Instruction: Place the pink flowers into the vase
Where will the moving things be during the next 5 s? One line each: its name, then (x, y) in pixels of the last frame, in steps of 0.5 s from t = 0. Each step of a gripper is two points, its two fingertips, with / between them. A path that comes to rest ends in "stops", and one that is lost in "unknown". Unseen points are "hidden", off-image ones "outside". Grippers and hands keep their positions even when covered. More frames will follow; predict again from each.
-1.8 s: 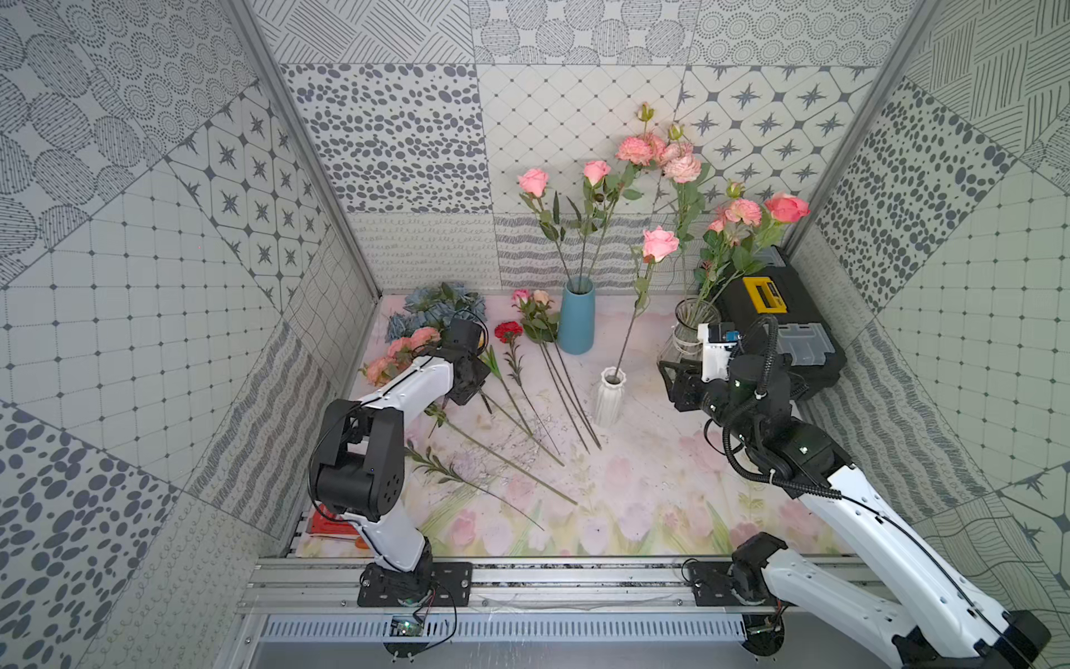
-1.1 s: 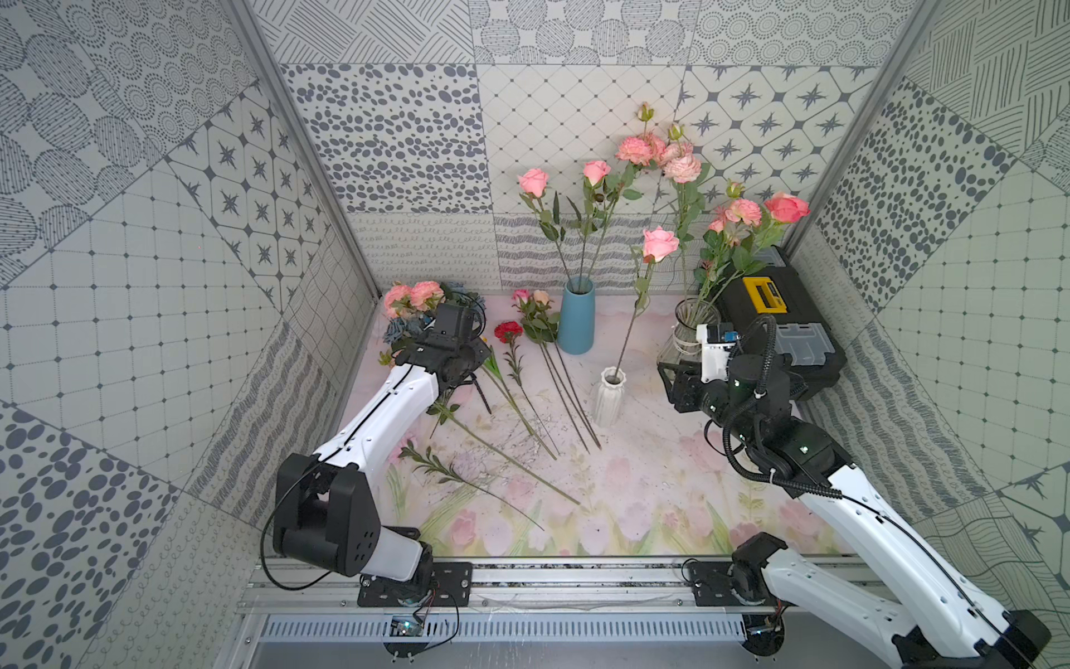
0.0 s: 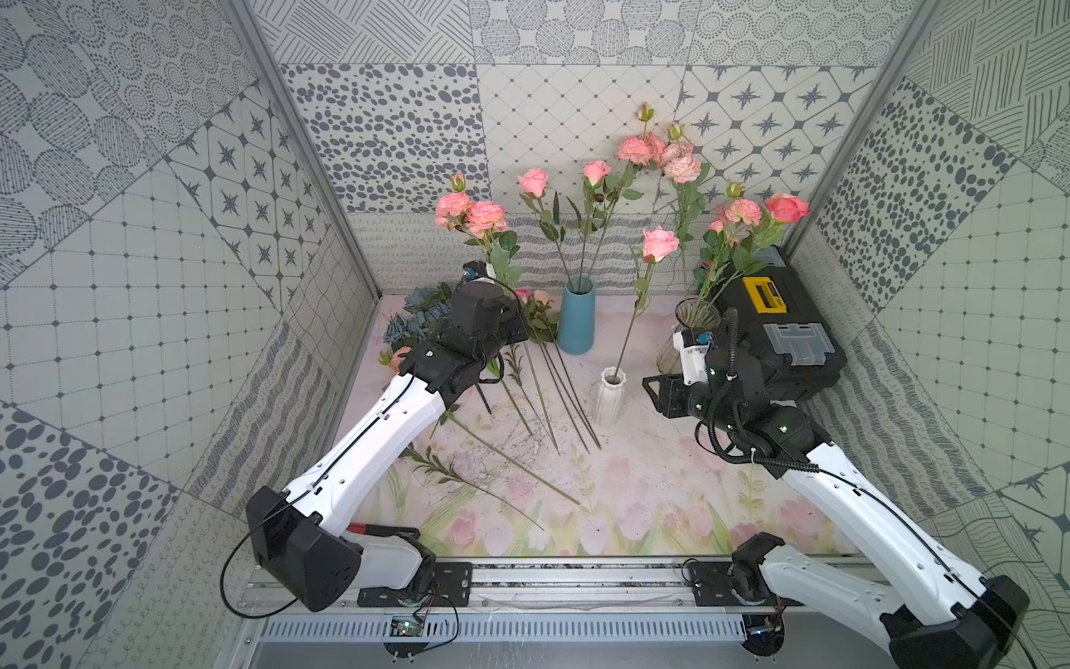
pink double-bloom flower stem: (493, 264) (520, 221) (528, 182) (543, 175) (556, 176) (568, 177) (572, 187) (577, 197) (583, 211) (583, 227) (583, 243)
robot's left gripper: (515, 308)/(517, 308) (536, 278)/(537, 278) (549, 249)/(551, 249) (569, 234)/(571, 234) (583, 237)/(584, 237) (587, 241)/(588, 241) (589, 250)/(590, 250) (591, 259)/(593, 259) (599, 272)/(600, 272) (596, 288)/(597, 288) (597, 301)/(598, 301)
robot's right gripper: (644, 381)/(662, 380) (645, 379)/(663, 379) (640, 380)/(657, 381) (631, 377)/(646, 379) (627, 377)/(642, 379) (623, 377)/(637, 379) stops

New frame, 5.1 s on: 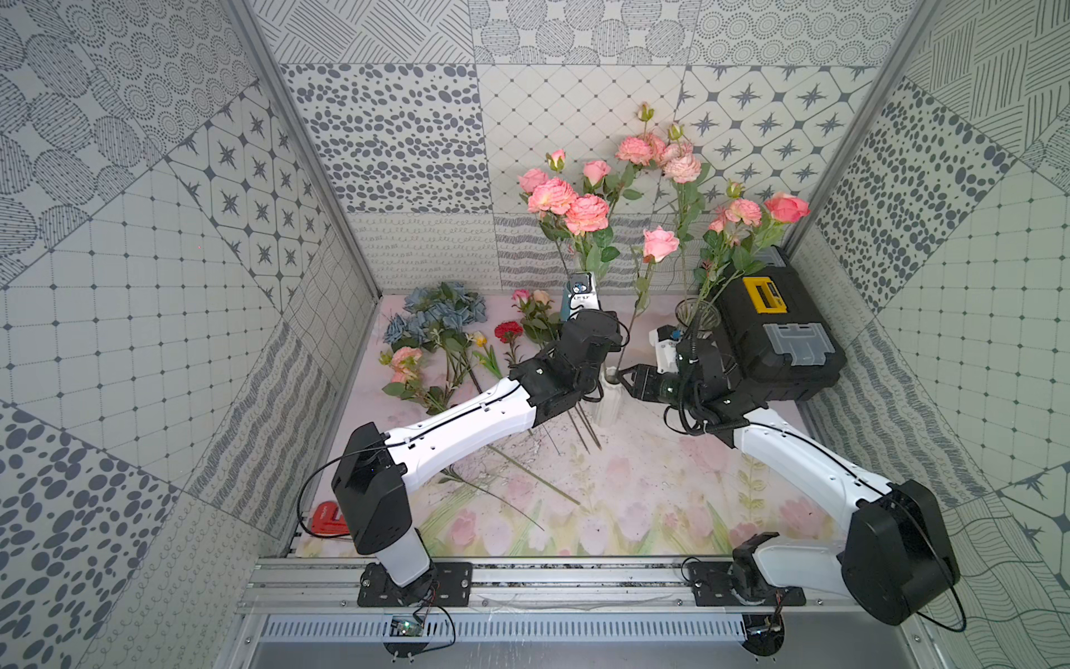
pink double-bloom flower stem: (583, 246) (580, 259) (580, 269) (590, 275) stops
robot's left gripper: (597, 303)/(599, 303) (598, 316)/(599, 316) (599, 321)/(600, 321) (594, 330)/(607, 329) (586, 336)/(612, 333) (579, 340)/(608, 337) (563, 340)/(594, 336) (548, 335)/(580, 330) (464, 346)/(492, 331) (424, 396)/(446, 377) (442, 420)/(458, 403)
robot's right gripper: (619, 375)/(632, 377) (618, 374)/(632, 376) (618, 374)/(632, 376) (618, 374)/(632, 376) (618, 374)/(632, 376) (618, 374)/(632, 376) (619, 374)/(632, 376) (620, 375)/(634, 376) (637, 367)/(653, 364) (642, 374)/(658, 369) (641, 375)/(656, 370)

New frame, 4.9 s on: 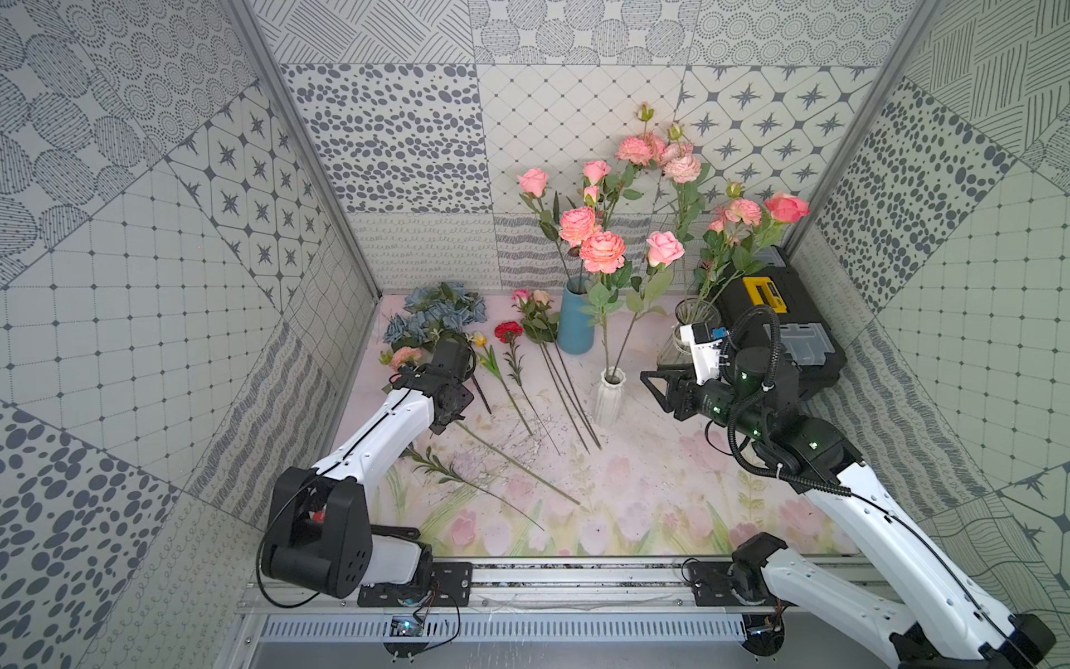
peach-pink peony stem: (438, 398) (438, 398) (438, 398) (437, 397) (433, 394) (422, 370) (410, 324) (428, 283) (461, 254) (487, 258) (495, 259)
robot's left gripper: (438, 418)/(456, 400) (453, 429)/(465, 416) (460, 431)/(467, 423) (461, 427)/(464, 423) (461, 425)/(461, 425) (447, 401)/(448, 400) (438, 359)/(438, 358) (460, 330)/(461, 329) (496, 314)/(497, 314) (522, 325)/(522, 325) (525, 327)/(525, 327)
robot's right gripper: (641, 375)/(656, 370) (643, 373)/(658, 369) (644, 371)/(660, 367) (645, 370)/(661, 366) (646, 370)/(662, 366) (646, 371)/(662, 367) (651, 368)/(668, 361) (610, 400)/(622, 386) (553, 399)/(563, 386) (534, 375)/(546, 363) (531, 372)/(536, 368)

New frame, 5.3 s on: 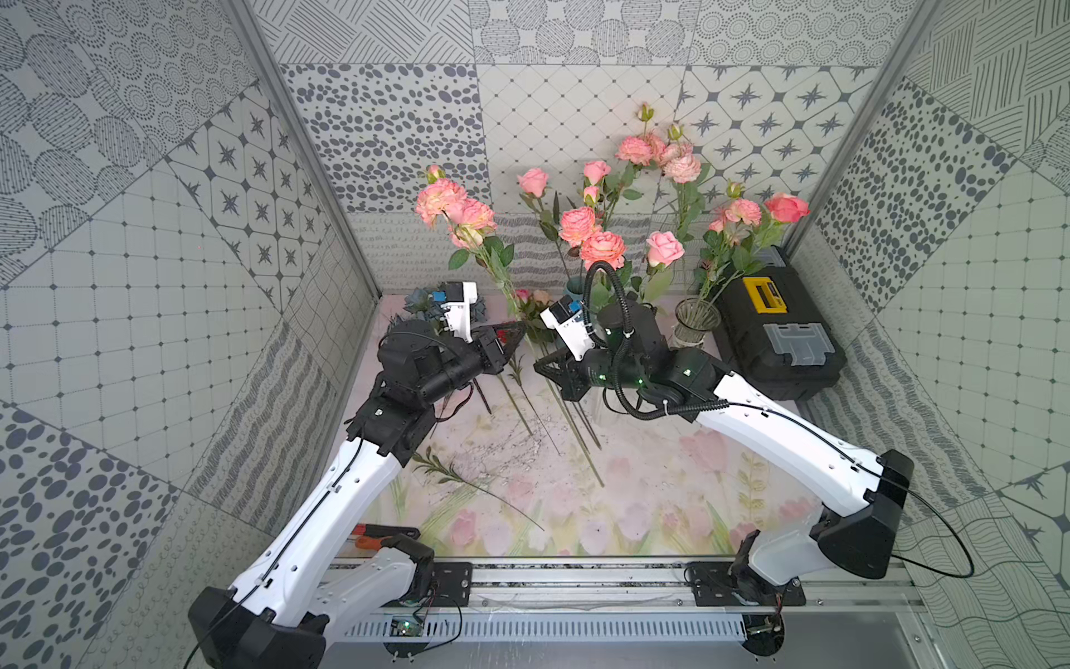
peach-pink peony stem: (490, 259) (490, 259) (527, 206) (598, 182) (669, 186) (737, 196) (764, 200) (791, 204) (803, 207) (805, 208) (786, 209)
robot's left gripper: (525, 325)/(526, 325) (516, 329)/(532, 328) (508, 342)/(526, 343) (508, 349)/(529, 346) (526, 365)/(548, 359) (559, 383)/(581, 380) (575, 382)/(597, 380) (578, 381)/(600, 379) stops
robot's right gripper: (534, 368)/(535, 367) (536, 362)/(537, 361) (563, 332)/(564, 331) (610, 325)/(612, 324) (663, 333)/(665, 332) (673, 325)/(675, 324) (668, 312)/(670, 312) (673, 306)/(675, 305) (682, 306)/(684, 305) (685, 306)/(687, 305) (675, 302)/(677, 302)

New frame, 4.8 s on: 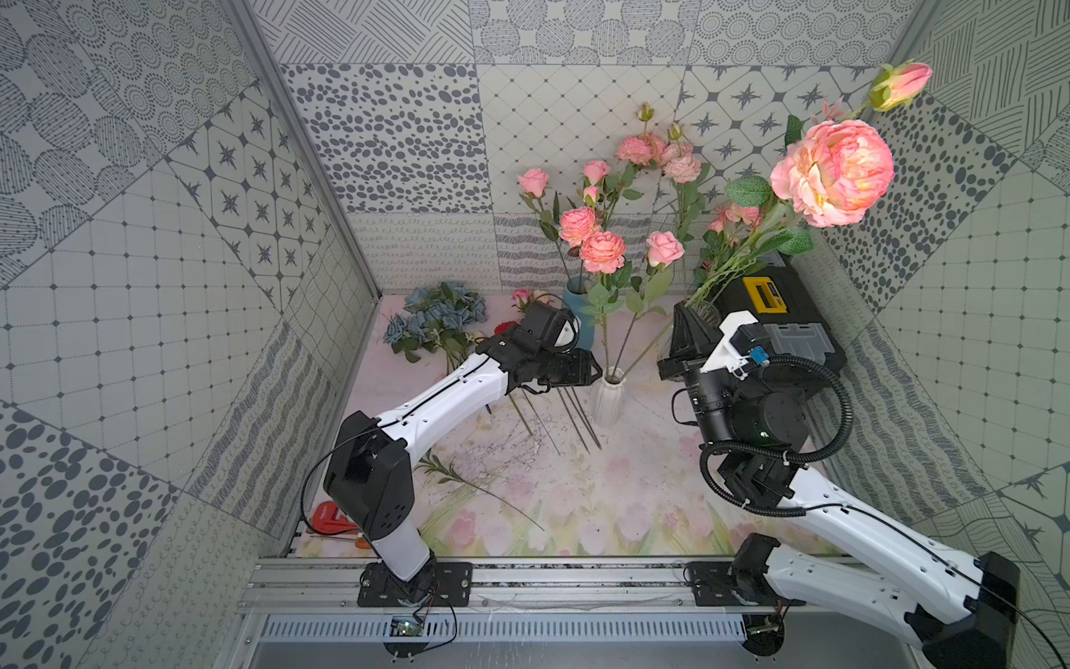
pink double-bloom flower stem: (599, 274) (599, 274) (599, 274) (599, 275) (599, 277) (599, 278) (584, 281) (566, 286) (576, 285) stops
peach-pink peony stem: (796, 207) (773, 207) (749, 207) (728, 217) (730, 232) (746, 248) (748, 253) (748, 255) (752, 261) (752, 268) (734, 272)
single light pink rose: (649, 288) (649, 288) (649, 288) (649, 288) (649, 290) (649, 290) (631, 289) (612, 289) (627, 287) stops
robot's right gripper: (678, 304)/(679, 304) (670, 301)/(672, 301) (665, 300)/(667, 300) (650, 306)/(652, 306) (650, 311)/(651, 311) (653, 317)/(655, 317) (652, 322)/(654, 321) stops

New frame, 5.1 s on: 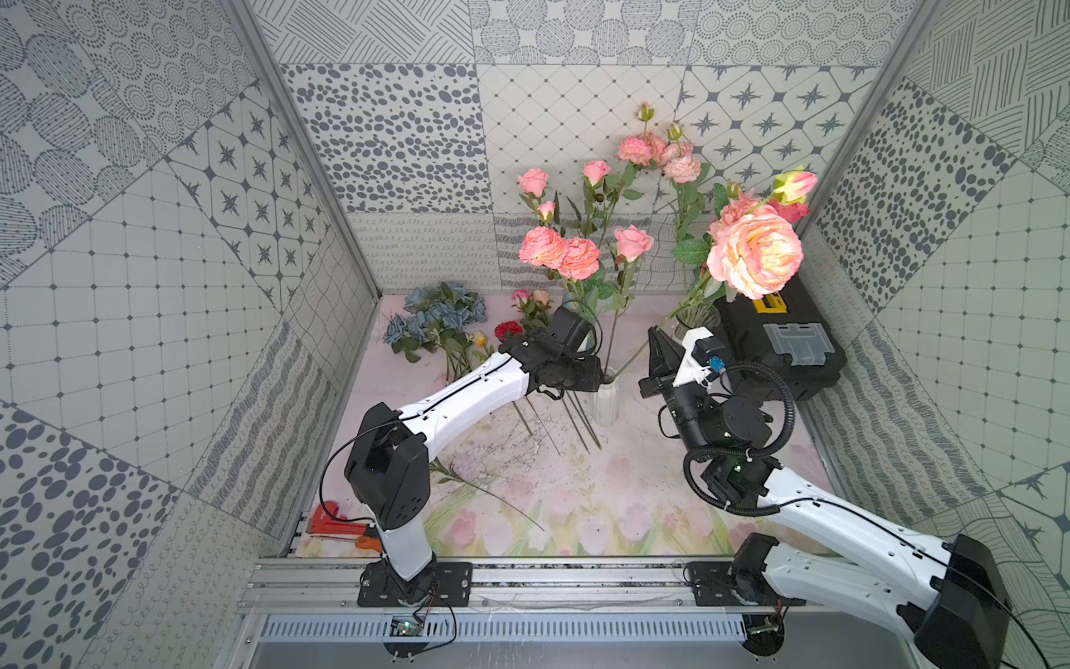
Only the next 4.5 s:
peach-pink peony stem: (731, 273) (662, 261) (670, 276) (677, 284) (690, 292) (692, 294) (697, 292) (703, 282) (706, 284) (703, 273)
robot's right gripper: (649, 329)/(651, 329) (626, 337)/(628, 336) (625, 346)/(627, 345) (621, 348)/(623, 347) (627, 354)/(629, 353) (624, 355)/(626, 355) (621, 356)/(630, 356) (627, 358)/(643, 358) (650, 367)/(668, 368) (659, 378)/(678, 379)

